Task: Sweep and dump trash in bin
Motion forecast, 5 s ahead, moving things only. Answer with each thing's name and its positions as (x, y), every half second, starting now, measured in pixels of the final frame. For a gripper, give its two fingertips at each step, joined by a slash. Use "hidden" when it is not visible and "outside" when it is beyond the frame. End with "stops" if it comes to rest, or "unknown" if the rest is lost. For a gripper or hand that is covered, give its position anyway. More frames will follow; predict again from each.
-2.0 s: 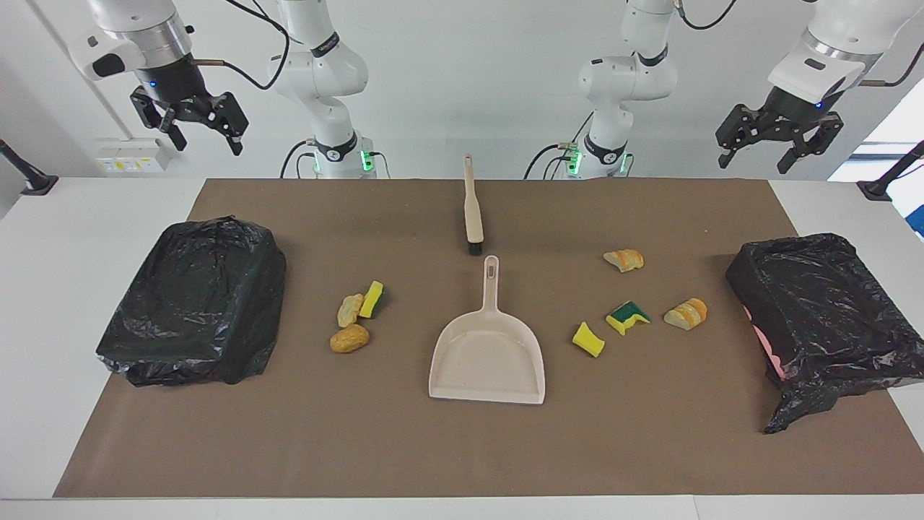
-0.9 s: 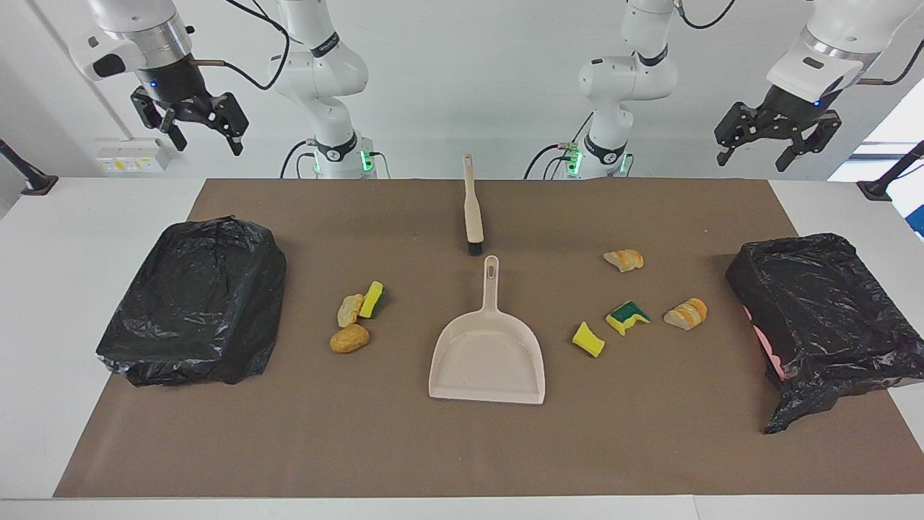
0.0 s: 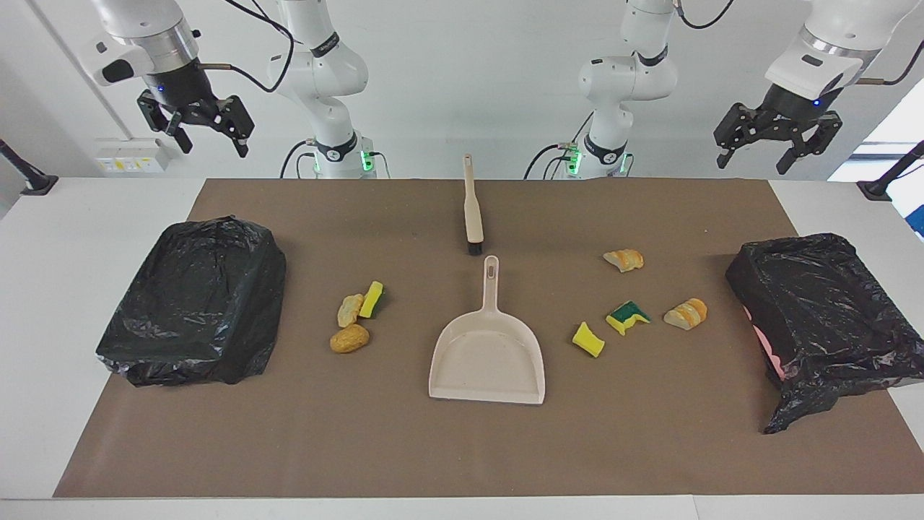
robot's left gripper: (725, 164)/(780, 169) (698, 166)/(754, 173) (626, 160)/(677, 168) (551, 173)/(596, 177) (511, 182)/(552, 186) (486, 179)/(524, 183) (457, 178)/(491, 181) (454, 179)/(483, 180) (459, 184)/(477, 184) (464, 186)/(473, 186) (488, 186)/(498, 185)
robot's right gripper: (191, 150)/(243, 154) (200, 169)/(252, 172) (250, 227)/(300, 230) (293, 242)/(341, 243) (335, 258)/(380, 263) (361, 261)/(404, 265) (408, 287)/(449, 295) (446, 286)/(486, 294) (477, 282)/(517, 287) (471, 283)/(507, 288) (478, 284)/(502, 287)

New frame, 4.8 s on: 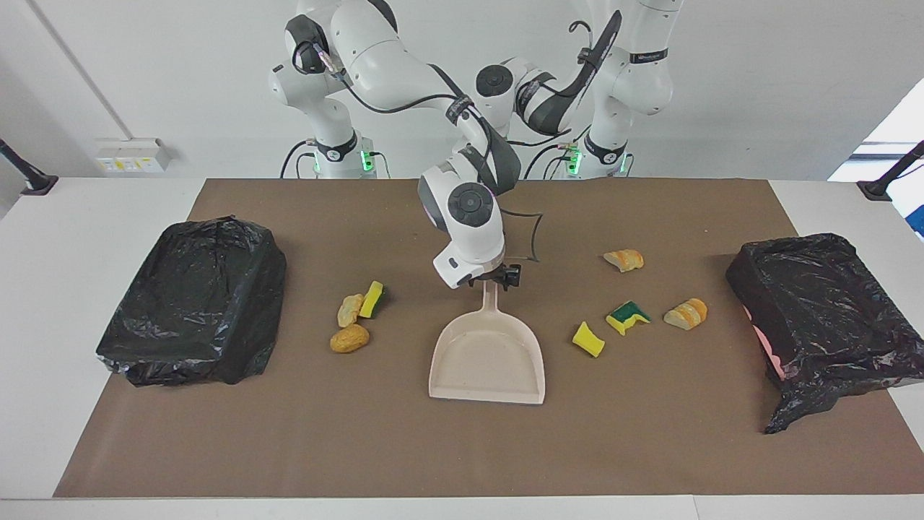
beige dustpan: (488, 348) (478, 350) (487, 350) (497, 326) (502, 307) (501, 298) (509, 295) stops
beige hand brush: hidden (549, 233) (599, 248) (674, 277) (724, 296) (707, 297) (662, 300) (619, 298) (580, 280) (572, 262) (608, 245)
yellow sponge piece: (588, 339) (588, 339) (588, 339) (588, 339) (588, 339) (588, 339) (588, 339) (582, 338) (535, 328) (505, 322) (509, 319)
green and yellow sponge piece: (627, 318) (627, 318) (627, 318) (627, 318) (627, 318) (623, 316) (599, 304) (577, 292) (537, 282) (511, 276) (511, 274)
striped bread piece: (686, 313) (686, 313) (686, 313) (686, 313) (686, 313) (678, 314) (635, 314) (594, 311) (552, 304) (526, 299) (528, 296)
robot's left gripper: (475, 186)/(485, 185) (527, 200)/(536, 198) (600, 238)/(609, 233) (671, 263)/(680, 259) (697, 269)/(707, 266) (688, 266)/(698, 264) (653, 267)/(664, 267) (611, 262)/(621, 263) (558, 248)/(568, 250) (564, 225)/(574, 226) (598, 208)/(608, 205)
robot's right gripper: (474, 283)/(505, 287) (484, 285)/(497, 287) (466, 281)/(480, 278) (431, 270)/(442, 262) (433, 273)/(441, 262) (438, 274)/(444, 263) (450, 270)/(455, 260) stops

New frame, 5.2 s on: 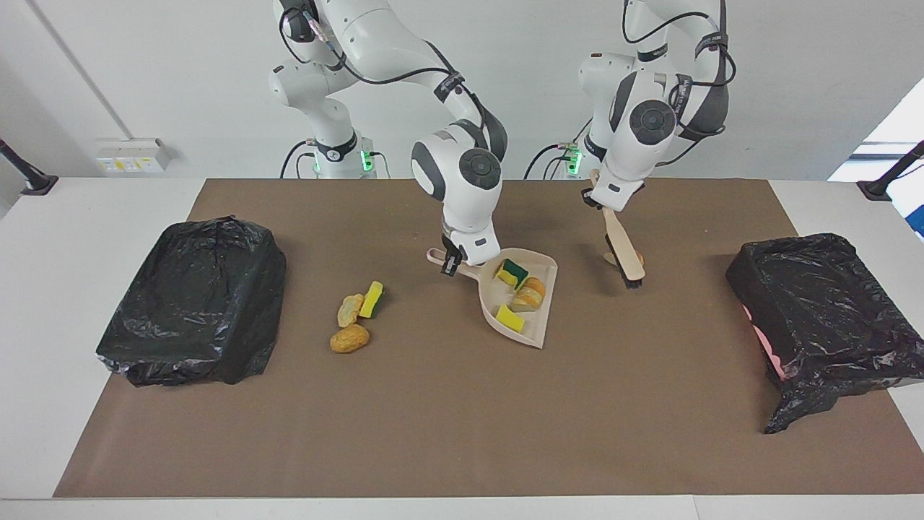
beige dustpan: (513, 292) (514, 280) (508, 275) (495, 271) (491, 272) (489, 274) (490, 275) (493, 278) (481, 283) (443, 289) (309, 272)
beige hand brush: (619, 240) (639, 234) (637, 238) (616, 248) (577, 249) (537, 247) (534, 241) (541, 234) (549, 230) (536, 220) (512, 207)
yellow sponge piece: (511, 318) (517, 305) (511, 301) (493, 297) (487, 297) (485, 299) (486, 300) (486, 302) (468, 307) (423, 314) (280, 301)
green and yellow sponge piece: (511, 273) (514, 263) (508, 258) (495, 255) (492, 256) (492, 257) (492, 258) (491, 260) (478, 265) (445, 269) (317, 252)
striped bread piece: (528, 295) (533, 279) (527, 277) (510, 275) (506, 277) (505, 279) (503, 281) (502, 284) (488, 289) (450, 296) (315, 282)
small croissant piece: (624, 260) (624, 260) (621, 261) (596, 267) (563, 269) (529, 268) (522, 266) (519, 266) (509, 271) (476, 276) (347, 258)
robot's left gripper: (610, 204)/(619, 200) (610, 208)/(618, 203) (604, 220)/(612, 215) (585, 223)/(594, 221) (541, 224)/(550, 224) (519, 217)/(528, 217) (512, 208)/(521, 209) (533, 202)/(542, 202) (540, 196)/(550, 195) (510, 186)/(519, 185) (495, 178)/(504, 177)
robot's right gripper: (454, 276)/(457, 264) (453, 272)/(456, 261) (444, 255)/(447, 244) (430, 250)/(435, 239) (429, 249)/(435, 239) (430, 251)/(436, 241) (432, 252)/(437, 241) (432, 252)/(438, 242) (414, 256)/(421, 246) (344, 248)/(355, 238) (194, 233)/(207, 222)

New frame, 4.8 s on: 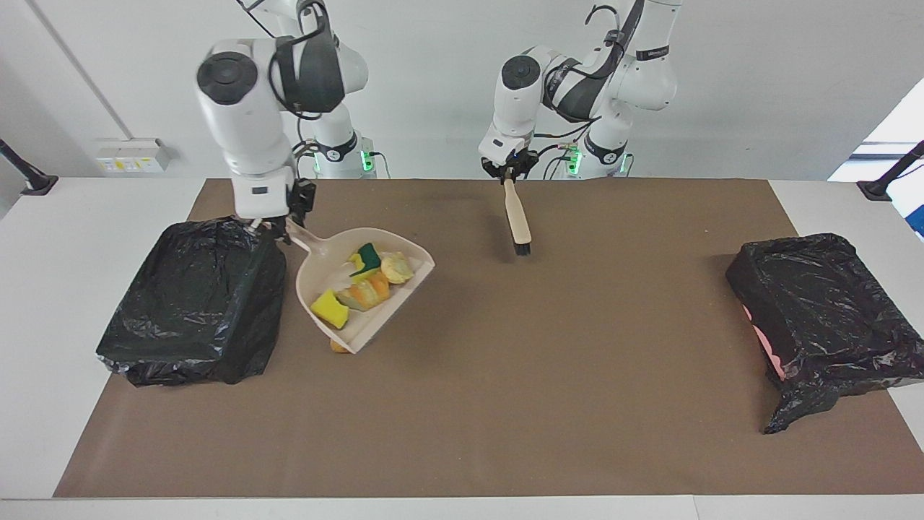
beige dustpan: (358, 280) (213, 256) (150, 260) (139, 264) (139, 267) (142, 265) (148, 256) (142, 240) (184, 230) (238, 238) (377, 279)
yellow sponge piece: (331, 309) (181, 284) (138, 284) (153, 289) (162, 296) (189, 307) (212, 309) (196, 319) stops
green and yellow sponge piece: (364, 260) (224, 236) (155, 242) (145, 249) (153, 252) (170, 254) (197, 253) (235, 254) (237, 254) hidden (237, 254)
striped bread piece: (364, 290) (217, 266) (166, 266) (167, 268) (177, 275) (207, 283) (228, 287) stops
small croissant piece: (396, 267) (252, 239) (193, 237) (181, 240) (200, 243) (216, 248) (224, 251) (220, 251) hidden hidden (219, 251)
robot's left gripper: (497, 182)/(506, 180) (492, 176)/(501, 175) (493, 178)/(502, 177) (493, 179)/(503, 180) (492, 185)/(521, 186) (531, 192)/(572, 195) (622, 178)/(673, 181) (672, 171)/(726, 174) (695, 168)/(750, 171) (688, 165)/(743, 170) (691, 161)/(746, 165)
robot's right gripper: (245, 238)/(257, 227) (108, 221)/(122, 210) (57, 239)/(67, 226) (44, 254)/(49, 240) (41, 251)/(48, 237) (52, 234)/(60, 220) (71, 212)/(77, 198) (54, 191)/(63, 177) (91, 170)/(105, 160) (221, 186)/(236, 180) (345, 206)/(361, 205)

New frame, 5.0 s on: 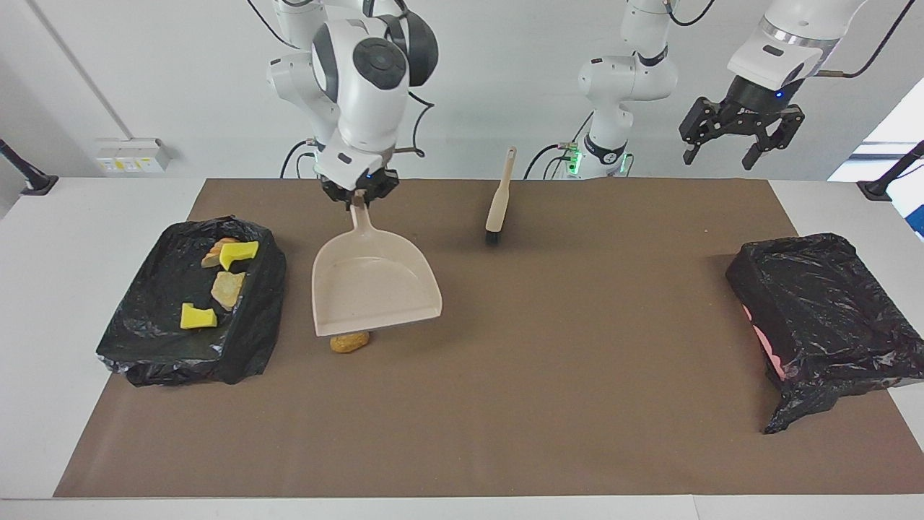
beige dustpan: (374, 276) (447, 339) (483, 367) (514, 361) stops
robot's left gripper: (690, 161)/(745, 165) (693, 161)/(748, 165) (692, 162)/(747, 166) (691, 157)/(745, 161) (695, 163)/(749, 166) (668, 220)/(722, 226) (599, 266)/(649, 276) (523, 285)/(567, 293) (506, 292)/(547, 298) (501, 305)/(539, 306) (512, 308)/(526, 308)
robot's right gripper: (339, 203)/(355, 202) (441, 268)/(456, 269) (493, 303)/(507, 304) (509, 297)/(523, 298) (497, 288)/(534, 288) (476, 247)/(519, 248) (479, 181)/(519, 186) (492, 172)/(526, 178) (493, 171)/(524, 177) (497, 176)/(521, 180) (503, 178)/(511, 179)

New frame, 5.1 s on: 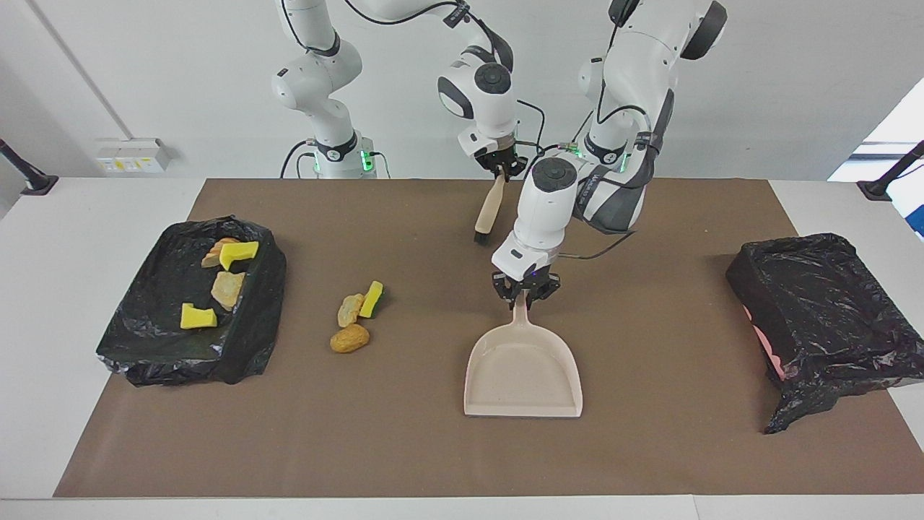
beige dustpan: (523, 363) (518, 353) (518, 339) (512, 323) (493, 303) stops
beige hand brush: (494, 201) (427, 201) (368, 231) (334, 250) (345, 268) (366, 266) (440, 263) (365, 284) (331, 298) (345, 297) (414, 282)
yellow sponge piece with dark backing: (372, 299) (372, 299) (372, 299) (372, 299) (380, 299) (397, 297) (472, 292) stops
pale bread chunk: (349, 309) (349, 309) (349, 309) (349, 309) (356, 309) (360, 311) (365, 316) (365, 316) (368, 315) (375, 311) (439, 296)
brown potato: (349, 338) (349, 338) (349, 338) (349, 338) (349, 338) (349, 338) (349, 338) (349, 338) (353, 337) (364, 334) (432, 318)
robot's left gripper: (512, 308)/(526, 308) (527, 293)/(541, 296) (545, 281)/(557, 288) (553, 273)/(561, 283) (538, 270)/(544, 281) stops
robot's right gripper: (498, 177)/(506, 179) (433, 169)/(443, 172) (347, 207)/(357, 208) (320, 231)/(331, 231) (345, 234)/(356, 234) (411, 232)/(420, 232) (451, 228)/(461, 228) (360, 244)/(371, 243) (299, 276)/(310, 272) (340, 263)/(350, 261) (413, 249)/(423, 247)

